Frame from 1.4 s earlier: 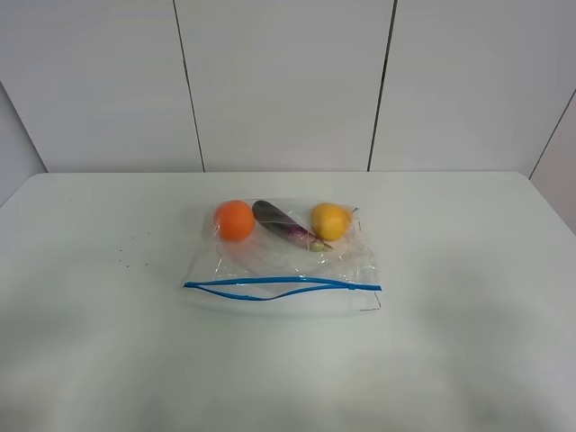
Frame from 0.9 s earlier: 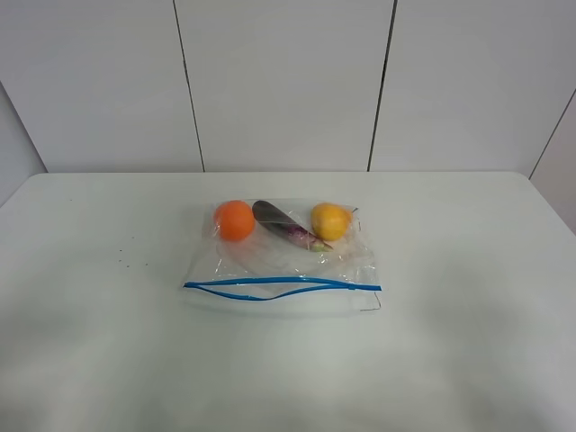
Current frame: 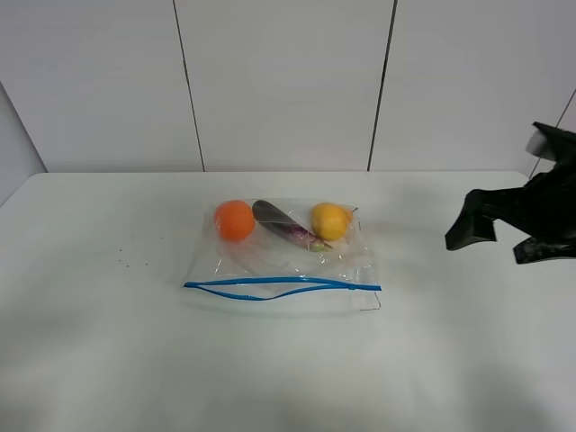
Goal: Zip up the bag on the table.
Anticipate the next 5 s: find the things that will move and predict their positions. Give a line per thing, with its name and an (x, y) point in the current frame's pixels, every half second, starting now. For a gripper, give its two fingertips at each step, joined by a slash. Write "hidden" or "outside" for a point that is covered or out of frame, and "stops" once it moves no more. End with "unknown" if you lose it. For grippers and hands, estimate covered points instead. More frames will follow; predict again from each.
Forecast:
clear zip bag with blue zipper: (283, 251) (283, 251) (283, 251) (283, 251) (283, 251) (283, 251) (282, 251) (278, 242) (272, 229) (268, 220) (264, 212)
orange: (234, 220) (234, 220) (234, 220) (234, 220) (234, 220) (234, 220) (234, 220) (235, 215) (237, 208) (237, 204) (238, 201)
right gripper: (447, 245)/(516, 258) (414, 248)/(465, 266) (380, 252)/(415, 274) (360, 253)/(383, 277) (358, 256)/(374, 278) (351, 262)/(366, 279) (352, 269)/(359, 278) (351, 259)/(353, 265) (345, 243)/(347, 248) (337, 231)/(338, 237) (328, 220)/(329, 226)

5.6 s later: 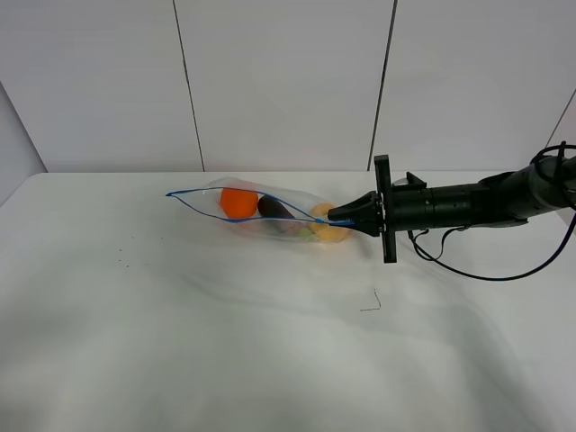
left gripper: outside outside outside (58, 5)/(97, 68) (260, 115)/(277, 178) (305, 178)/(314, 228) (318, 192)/(324, 232) (330, 206)/(333, 236) (330, 221)/(332, 240) stops

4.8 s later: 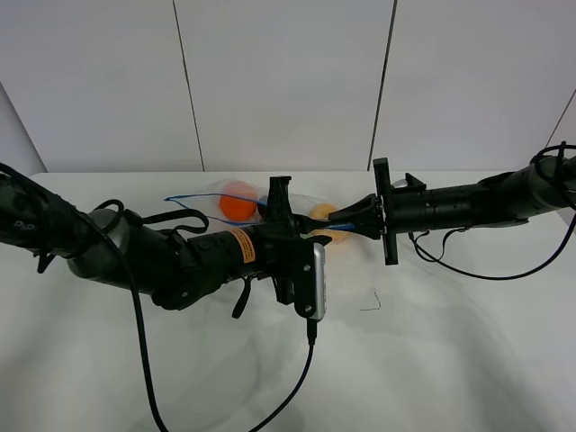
left gripper: (330, 222)/(332, 239) (330, 225)/(331, 232) (313, 226)/(314, 234) (266, 214)/(267, 222) (224, 205)/(226, 212) (195, 200)/(197, 207) (181, 195)/(186, 210) (168, 189)/(175, 214) (150, 190)/(163, 222) (125, 200)/(149, 238) (125, 208)/(144, 229)

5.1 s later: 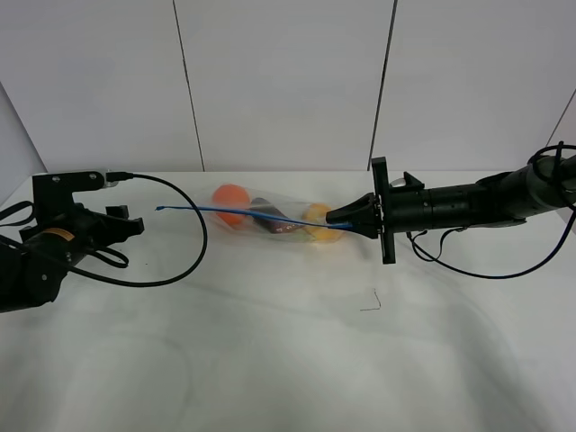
left gripper: (126, 210)/(143, 226) (150, 224)/(145, 239) (135, 227)/(89, 228) (85, 267)/(52, 268) (35, 306)/(15, 308) outside outside outside outside outside outside

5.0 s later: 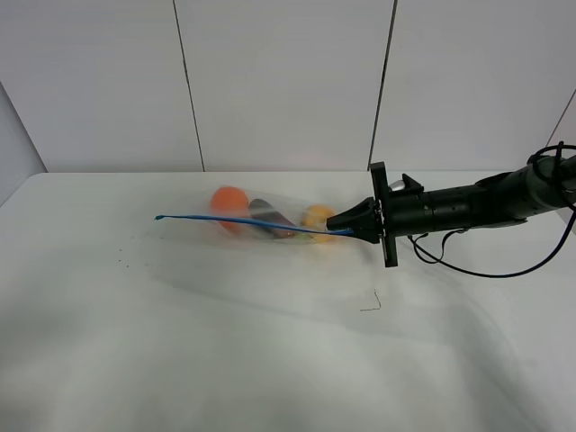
clear zip bag with blue zipper: (259, 218) (265, 239) (264, 253) stops
orange: (229, 207) (226, 214) stops
purple eggplant: (274, 220) (275, 230) stops
right gripper: (327, 223)/(328, 229) (326, 217)/(353, 260) (403, 213)/(453, 220) (446, 240)/(499, 241) (483, 272)/(534, 275) (520, 305)/(569, 308) outside outside outside outside outside

